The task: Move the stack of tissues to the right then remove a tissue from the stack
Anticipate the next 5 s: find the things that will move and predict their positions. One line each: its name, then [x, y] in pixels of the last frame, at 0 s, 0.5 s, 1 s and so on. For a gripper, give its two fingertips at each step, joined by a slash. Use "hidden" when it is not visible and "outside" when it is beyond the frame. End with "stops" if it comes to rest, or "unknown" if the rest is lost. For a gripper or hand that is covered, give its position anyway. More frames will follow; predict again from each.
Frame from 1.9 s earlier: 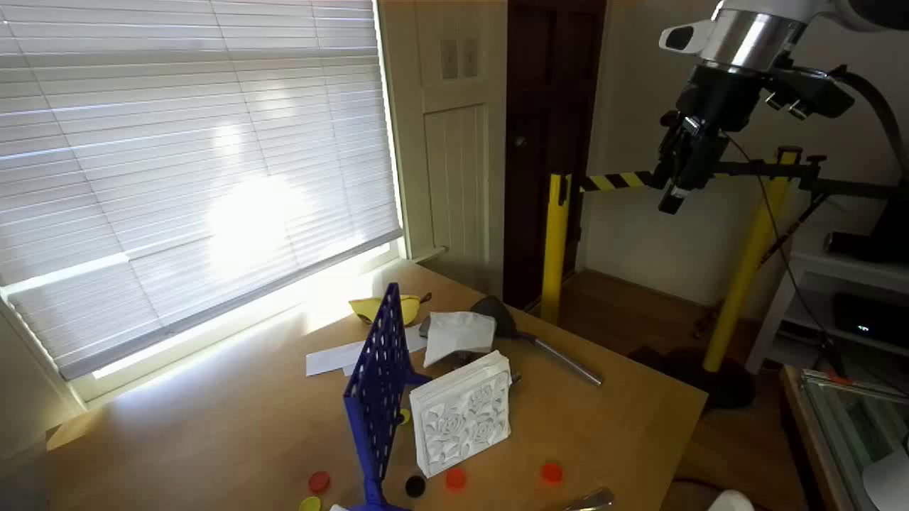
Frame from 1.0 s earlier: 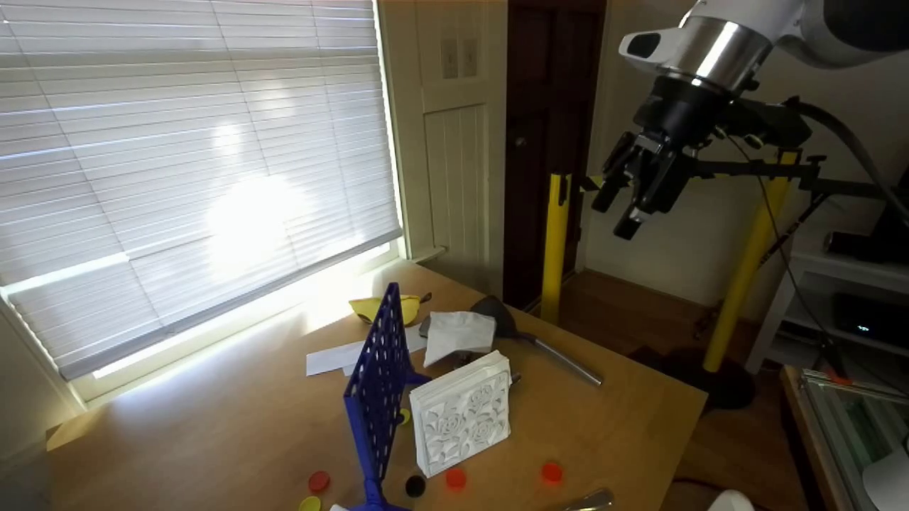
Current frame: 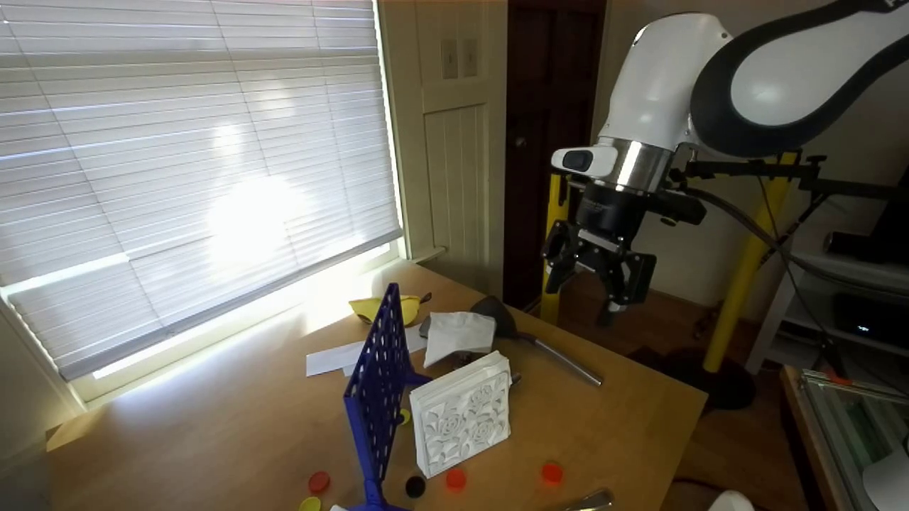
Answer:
white floral holder with stack of tissues: [462, 413] [462, 413] [462, 413] [462, 413] [462, 413] [462, 413] [464, 408] [483, 396] [520, 370] [544, 318] [562, 318]
white tissue: [459, 407] [459, 407] [459, 407] [459, 407] [459, 407] [459, 407] [462, 403] [481, 390] [519, 365] [544, 315] [562, 315]
gripper: [552, 292]/[598, 322] [513, 319]/[556, 355] [483, 351]/[516, 388] [450, 343]/[477, 378] [452, 369]/[482, 404] [450, 372]/[473, 402] [458, 386]/[466, 397] [476, 370]/[482, 377] [515, 342]/[520, 349] [540, 296]/[542, 303] [558, 293]/[557, 299]

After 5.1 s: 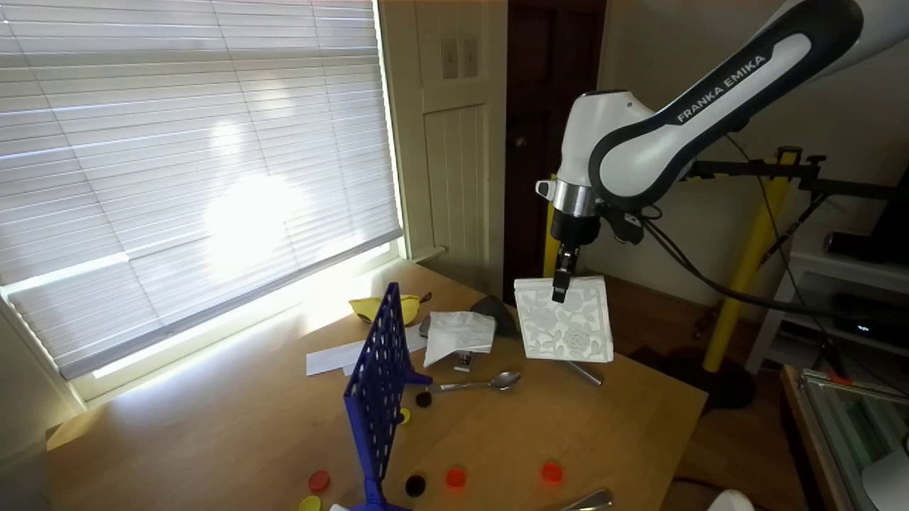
white floral holder with stack of tissues: [564, 319] [556, 318] [544, 319] [533, 322] stops
white tissue: [564, 317] [558, 315] [547, 317] [536, 319] stops
gripper: [559, 294]/[557, 300] [555, 292]/[551, 295] [544, 295]/[539, 299] [533, 299]/[528, 303] [529, 301]/[523, 305] [530, 306]/[523, 310] [534, 289]/[513, 303] [527, 279]/[505, 296] [525, 282]/[518, 289] [547, 274]/[545, 275] [572, 274]/[567, 275]

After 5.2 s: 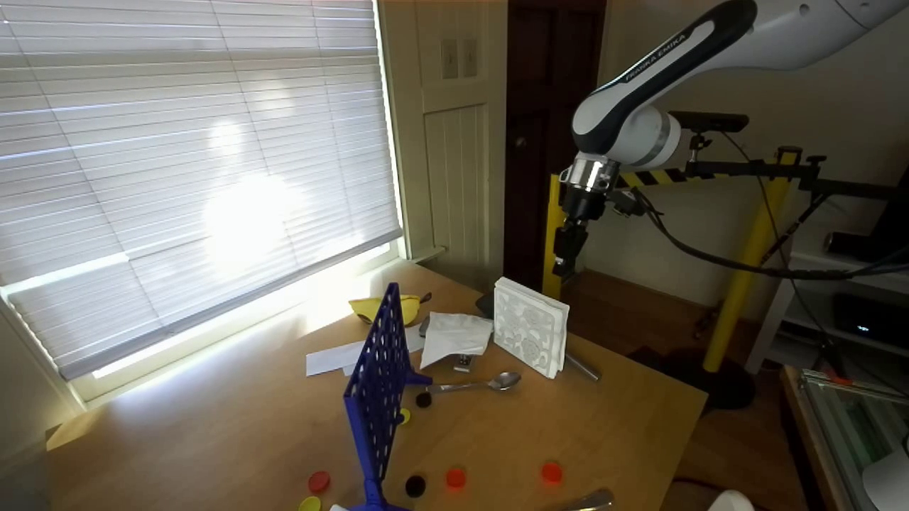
gripper: [562, 274]/[558, 275] [544, 288]/[538, 289] [538, 295]/[532, 296] [539, 290]/[533, 291] stops

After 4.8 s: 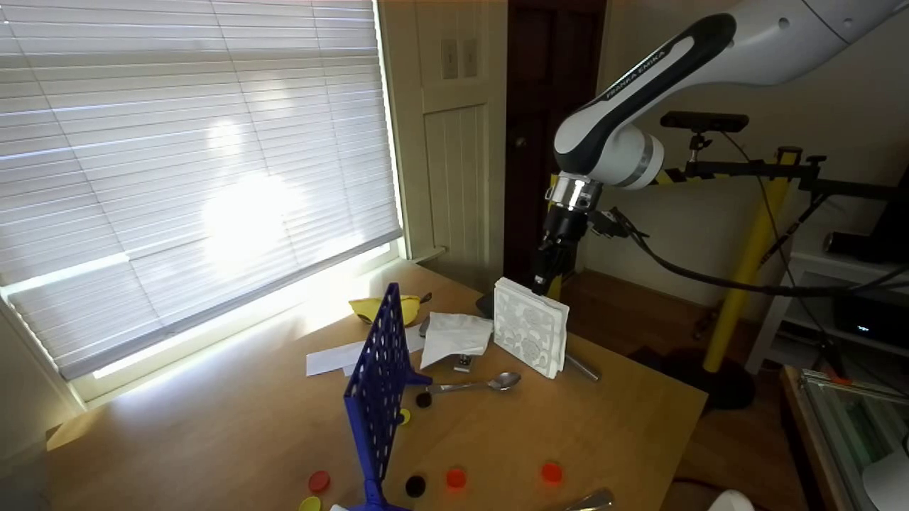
white tissue: [534, 324] [534, 324] [534, 324] [535, 318] [535, 299] [537, 300] [538, 309] [540, 317] stops
gripper: [542, 294]/[538, 294] [544, 294]/[540, 294] [543, 296]/[542, 297] [541, 289]/[541, 289] [536, 261]/[536, 261] [543, 263]/[539, 262] [561, 265]/[550, 265] [570, 255]/[558, 257] [567, 272]/[555, 275] [561, 294]/[553, 298] [559, 291]/[546, 295]

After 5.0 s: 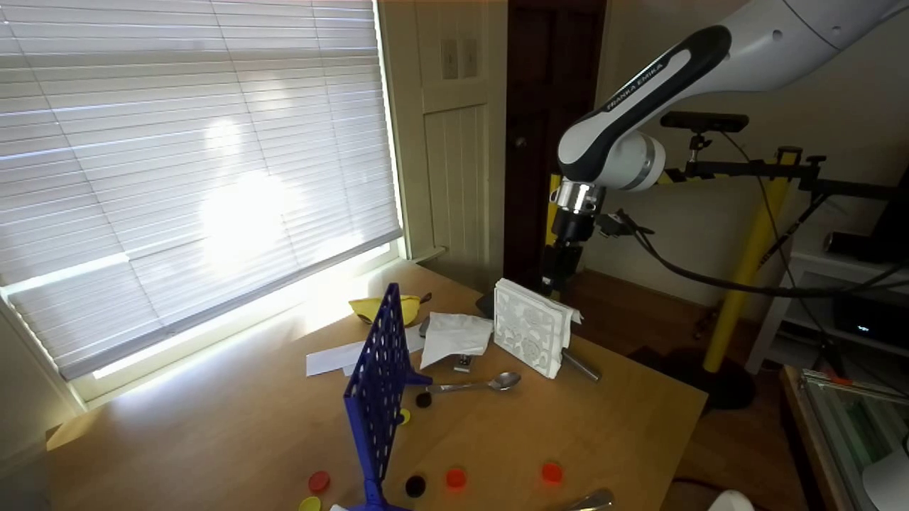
white tissue: [540, 318] [540, 318] [538, 319] [537, 319] [537, 318] [537, 321] [537, 316] [535, 303] [520, 318] [506, 332] [493, 349]
gripper: [559, 291]/[546, 295] [553, 294]/[543, 298] [549, 302]/[540, 305] [546, 305]/[544, 305] [545, 301]/[545, 301] [546, 300]/[544, 300] [543, 293]/[543, 293] [541, 279]/[541, 279] [526, 252]/[525, 251] [525, 277]/[525, 276] [505, 328]/[505, 328]

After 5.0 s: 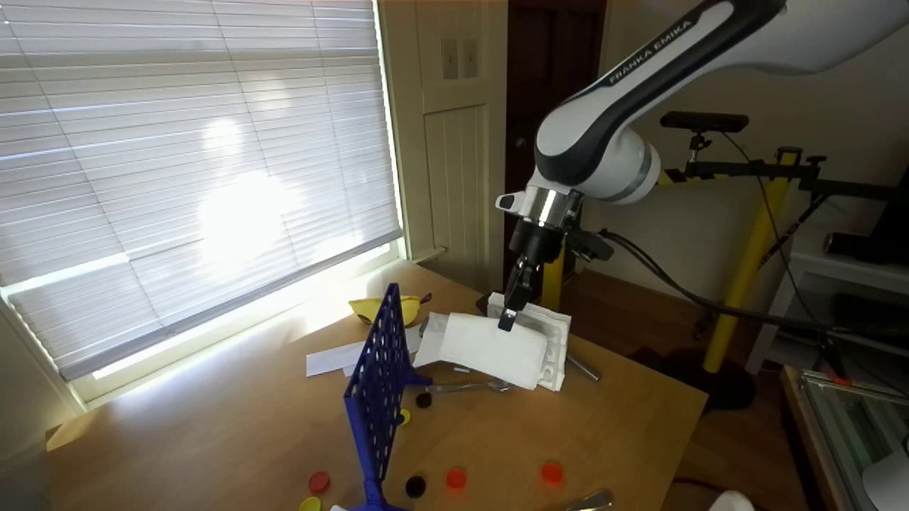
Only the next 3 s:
white tissue: [493, 349] [511, 378] [500, 368] [473, 329] [448, 297] [441, 309] [435, 322]
gripper: [505, 328]/[505, 328] [520, 360]/[520, 361] [507, 351]/[507, 352] [468, 278]/[468, 279] [462, 285]/[461, 285] [459, 297]/[459, 298] [452, 294]/[450, 298]

